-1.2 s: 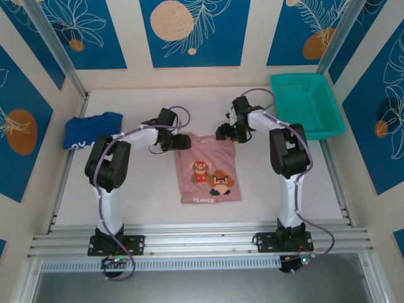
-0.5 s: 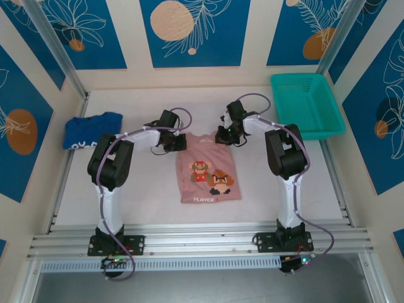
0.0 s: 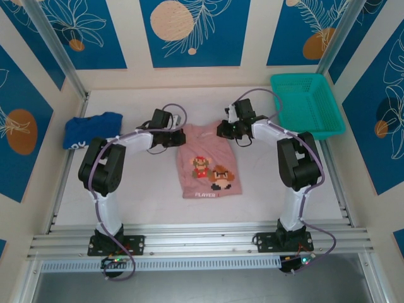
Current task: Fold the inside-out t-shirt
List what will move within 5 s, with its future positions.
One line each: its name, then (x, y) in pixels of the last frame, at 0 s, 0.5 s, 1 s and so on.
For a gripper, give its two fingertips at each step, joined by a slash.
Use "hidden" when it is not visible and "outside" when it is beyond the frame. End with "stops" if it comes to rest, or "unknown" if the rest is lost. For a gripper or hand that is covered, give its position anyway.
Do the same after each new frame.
pink Mario t-shirt: (208, 162) (203, 88) (211, 141) (215, 146) (215, 146) (215, 146) (219, 146) (196, 143) (144, 123) (115, 118) (103, 124)
robot's left gripper: (184, 140)/(185, 140) (182, 78)/(182, 78) (189, 150)/(189, 150) (196, 140)/(196, 140) (188, 133)/(197, 134) (186, 141)/(201, 140) (201, 145)/(206, 146) (180, 137)/(181, 137) (128, 108)/(129, 109) (111, 102)/(112, 102) (74, 109)/(87, 113)
robot's right gripper: (218, 133)/(219, 133) (222, 75)/(223, 75) (223, 145)/(224, 145) (231, 142)/(232, 142) (231, 136)/(240, 138) (234, 136)/(247, 138) (233, 141)/(246, 143) (233, 140)/(246, 142) (222, 140)/(234, 141) (221, 139)/(233, 141) (219, 142)/(231, 144)

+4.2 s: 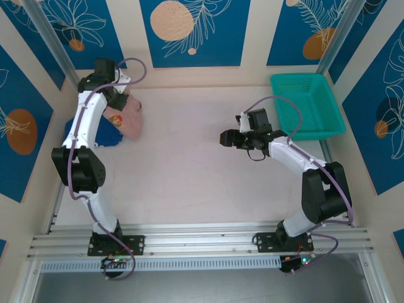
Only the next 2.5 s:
pink Mario t-shirt: (123, 114) (110, 120) (97, 126) (87, 131) stops
robot's left gripper: (117, 101)/(119, 102) (99, 104)/(101, 104) (66, 110)/(87, 117) (83, 122)/(108, 118) (103, 158)/(125, 153) (116, 147)/(138, 146)
robot's right gripper: (221, 139)/(233, 141) (220, 140)/(232, 141) (220, 143)/(232, 145) (239, 137)/(259, 137) (261, 144)/(283, 146) (256, 141)/(277, 140)

